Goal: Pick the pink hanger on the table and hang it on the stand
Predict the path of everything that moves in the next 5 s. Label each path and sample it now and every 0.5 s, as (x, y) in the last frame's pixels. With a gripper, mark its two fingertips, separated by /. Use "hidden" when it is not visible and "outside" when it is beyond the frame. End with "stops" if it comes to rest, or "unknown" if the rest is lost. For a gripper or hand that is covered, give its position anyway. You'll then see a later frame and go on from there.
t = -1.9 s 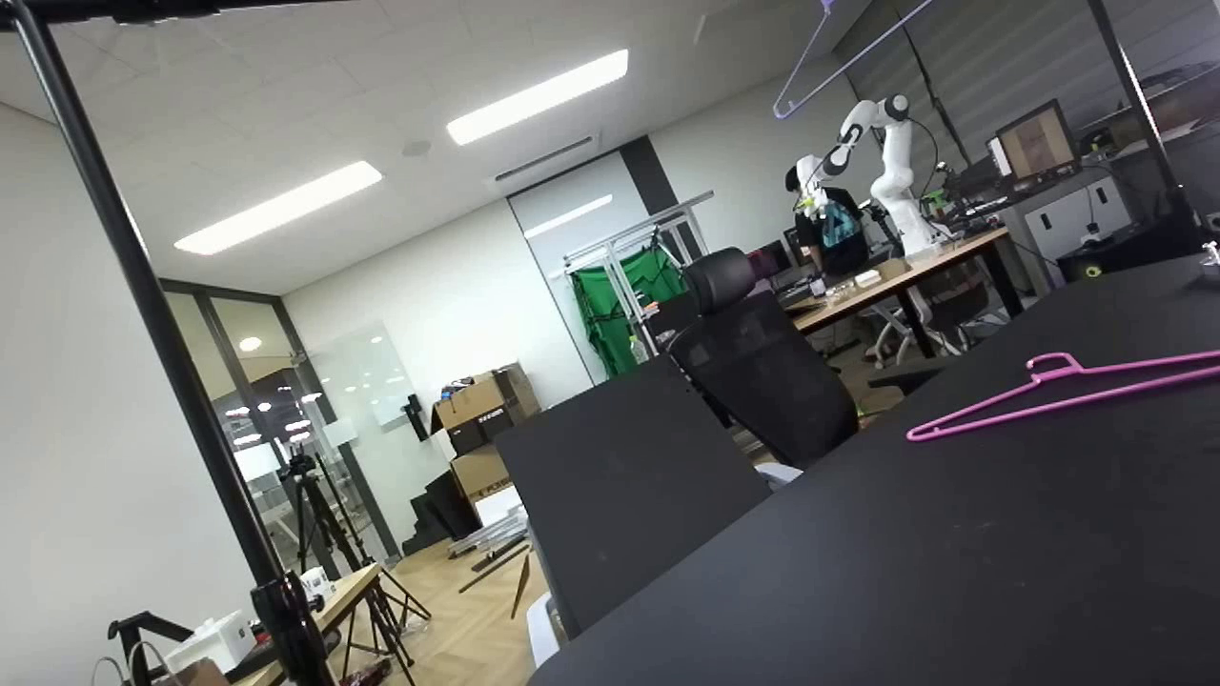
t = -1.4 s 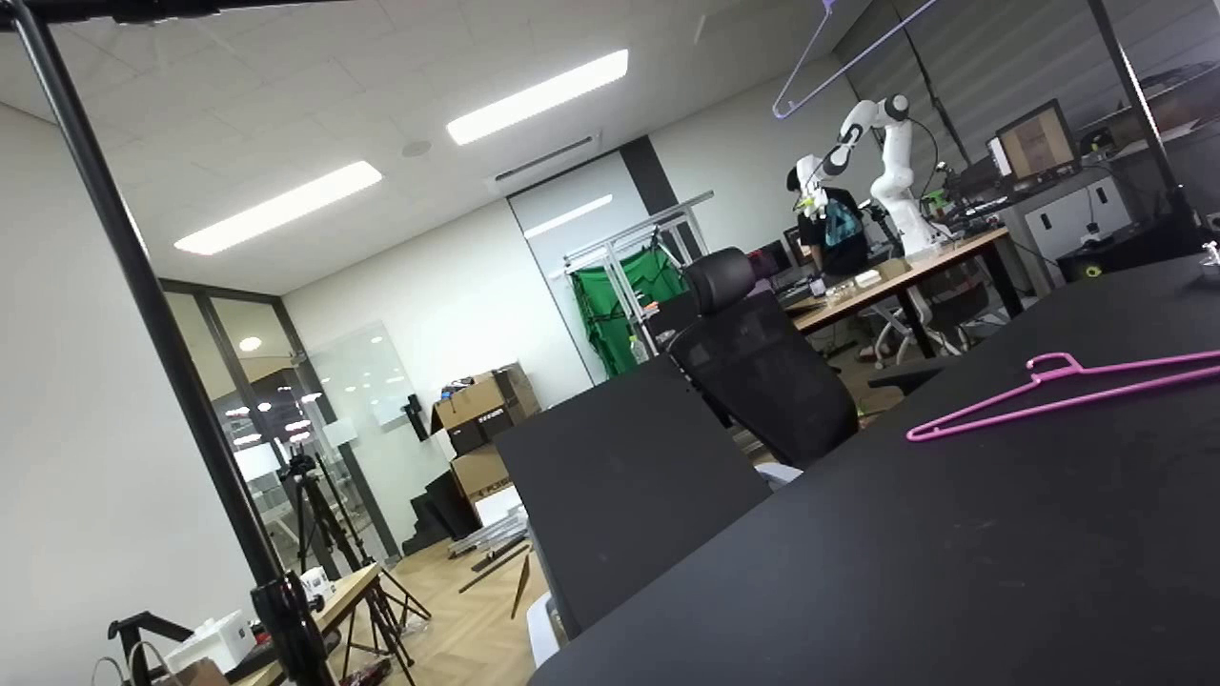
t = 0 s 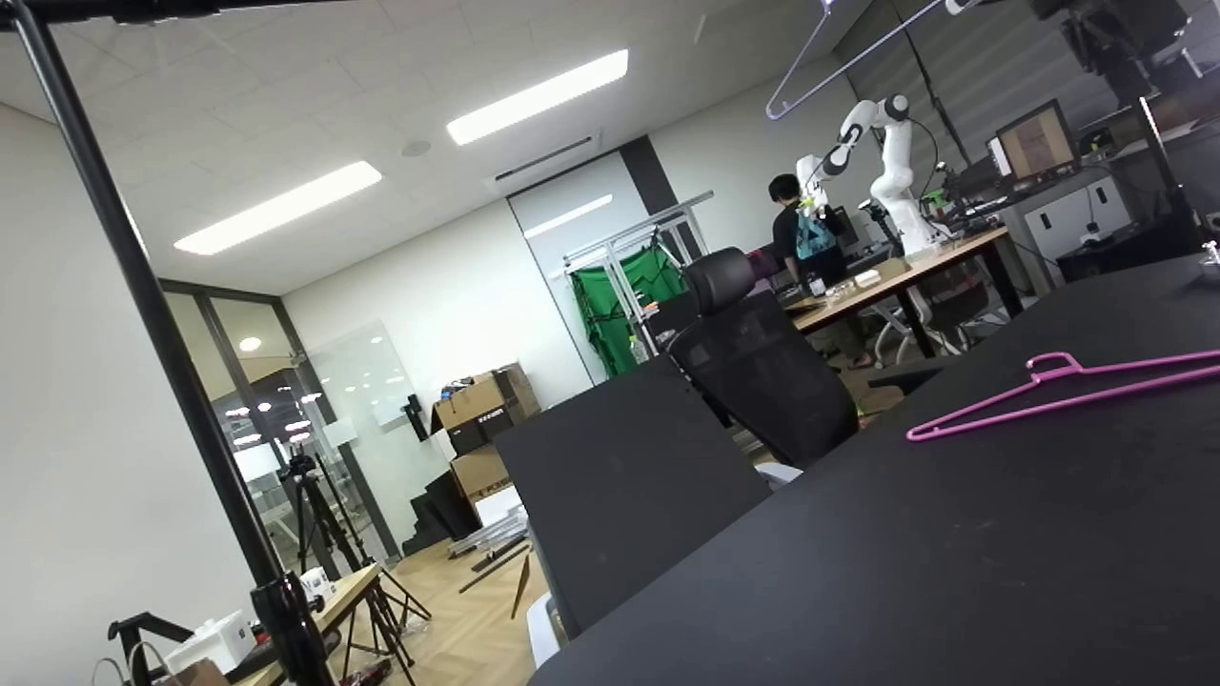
pink plastic hanger: (1079, 383) (1079, 383) (1079, 383) (1079, 383) (1079, 383) (1080, 382) (1082, 380) (1082, 368) (1069, 302) (1027, 209) (966, 130)
gripper: (1134, 101)/(1176, 92) (1062, 190)/(1081, 195) (1088, 284)/(1107, 298) (1101, 298)/(1117, 315) (1088, 318)/(1104, 339) (1110, 368)/(1128, 390) (1100, 390)/(1107, 400) (1107, 385)/(1108, 387) (1083, 310)/(1085, 312) (1042, 224)/(1046, 227) (984, 147)/(990, 149)

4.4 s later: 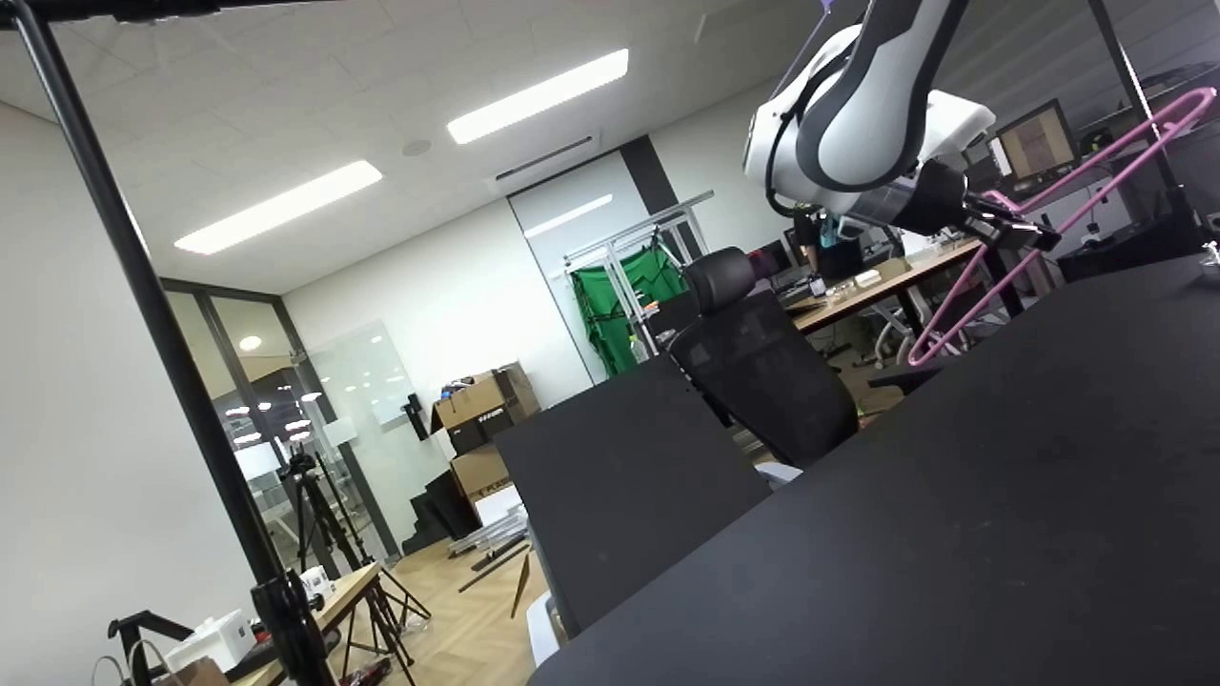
pink plastic hanger: (1039, 225) (979, 145) (914, 118) (860, 94) (851, 48) (842, 39) (839, 42) (833, 43) (812, 34) (785, 24) (773, 28)
gripper: (1048, 241)/(1051, 243) (1002, 159)/(1007, 161) (911, 116)/(916, 118) (887, 76)/(891, 80) (905, 34)/(908, 40) (869, 45)/(870, 51) (855, 70)/(854, 76) (854, 71)/(854, 77) (826, 57)/(827, 63) (806, 45)/(806, 51) (791, 51)/(792, 57)

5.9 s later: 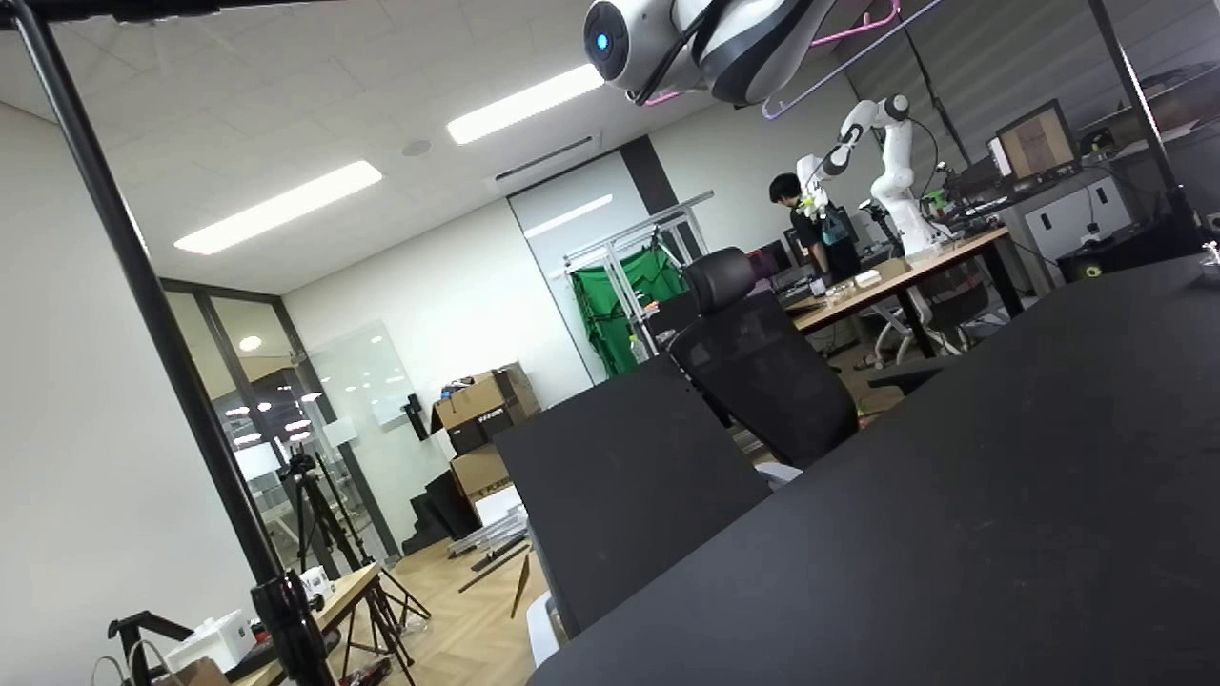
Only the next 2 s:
gripper: (766, 59)/(767, 64) (761, 56)/(762, 61) (761, 61)/(762, 66) (762, 67)/(764, 72) (746, 59)/(756, 87)

